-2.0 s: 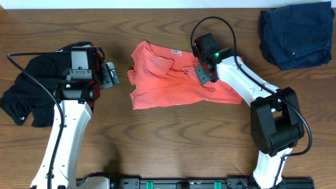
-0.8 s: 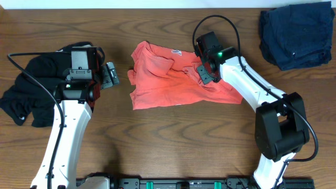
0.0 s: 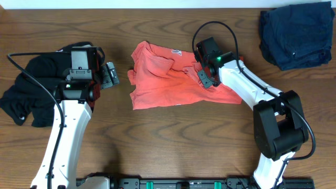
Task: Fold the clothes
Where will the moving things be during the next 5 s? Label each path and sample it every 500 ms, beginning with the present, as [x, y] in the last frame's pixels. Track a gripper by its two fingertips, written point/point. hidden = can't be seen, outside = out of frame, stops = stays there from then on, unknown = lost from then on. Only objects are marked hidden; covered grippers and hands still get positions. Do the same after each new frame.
robot's right gripper: [206, 79]/[216, 74] [209, 72]/[209, 72] [200, 52]/[200, 52] [191, 66]/[209, 60] [196, 89]/[209, 86] [206, 90]/[217, 89] [209, 88]/[217, 88] [215, 92]/[217, 92] [212, 86]/[212, 86] [201, 99]/[201, 99] [191, 100]/[207, 96]

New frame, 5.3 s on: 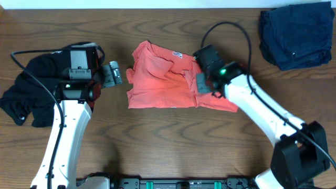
red printed t-shirt: [180, 82] [180, 82] [180, 82] [180, 82] [180, 82] [180, 82] [174, 81] [163, 79] [163, 79] [169, 81] [179, 82]
robot's left gripper: [90, 75]/[117, 69] [114, 72]/[137, 73] [126, 77]/[146, 80] [128, 76]/[147, 80] [133, 75]/[151, 78] [144, 78]/[154, 80] [137, 78]/[138, 78] [128, 69]/[128, 69] [124, 66]/[124, 66] [155, 68]/[156, 68] [191, 78]/[191, 78]
robot's right gripper: [209, 82]/[210, 82] [208, 83]/[208, 83] [206, 85]/[206, 85] [206, 85]/[206, 85] [206, 85]/[206, 85] [205, 84]/[205, 84] [201, 84]/[201, 84] [201, 76]/[201, 76] [199, 85]/[199, 85] [194, 85]/[194, 85] [194, 85]/[194, 85]

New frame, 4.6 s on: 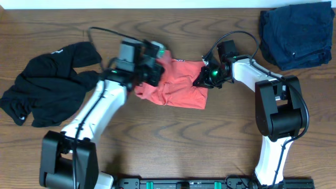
red printed t-shirt: [175, 82] [180, 82] [180, 82] [183, 82] [185, 81] [185, 81] [185, 81] [186, 81] [190, 78] stops
robot's left gripper: [166, 70]/[167, 70] [191, 81]/[192, 81] [181, 72]/[200, 84] [135, 45]/[161, 53] [110, 48]/[137, 51] [97, 52]/[125, 52] [97, 55]/[125, 54] stops
robot's right gripper: [194, 85]/[194, 85] [194, 85]/[194, 85] [194, 85]/[194, 85] [198, 81]/[198, 81] [206, 49]/[213, 48] [168, 71]/[178, 67] [170, 68]/[176, 67] [182, 70]/[182, 70] [211, 53]/[211, 53] [200, 57]/[214, 56] [174, 84]/[184, 78]

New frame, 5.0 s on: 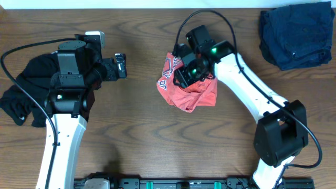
red printed t-shirt: [190, 79] [190, 79] [190, 80] [200, 81] [200, 81] [200, 81] [200, 81] [203, 81] [206, 80] [206, 80] [202, 81]
robot's right gripper: [174, 84]/[184, 78] [173, 93]/[180, 89] [183, 90]/[183, 90] [220, 86]/[220, 86] [227, 90]/[232, 91] [219, 71]/[219, 71] [209, 76]/[209, 76] [220, 73]/[220, 73] [225, 63]/[243, 64] [221, 77]/[233, 78] [211, 79]/[219, 81]

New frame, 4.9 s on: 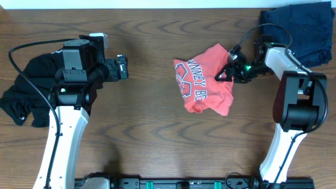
red printed t-shirt: [205, 80] [189, 82] [184, 79] [206, 50] [236, 14] [272, 2] [281, 2] [289, 3] [300, 13] [301, 22] [301, 24]
robot's right gripper: [215, 78]/[224, 80] [201, 81]/[201, 81] [202, 69]/[202, 69] [211, 37]/[211, 37] outside outside outside outside [320, 15]/[320, 15] [312, 39]/[316, 44] [317, 14]/outside

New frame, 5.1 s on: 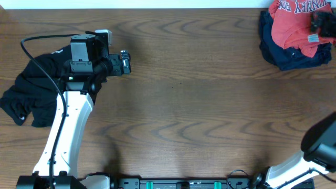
robot's right gripper: [311, 9]/outside outside [291, 19]/[314, 23] [298, 12]/[322, 16] outside [250, 31]/[266, 24] [244, 43]/[266, 25] [244, 61]/[277, 45] [235, 103]/[264, 92] [234, 111]/[261, 102] [235, 110]/[263, 102]

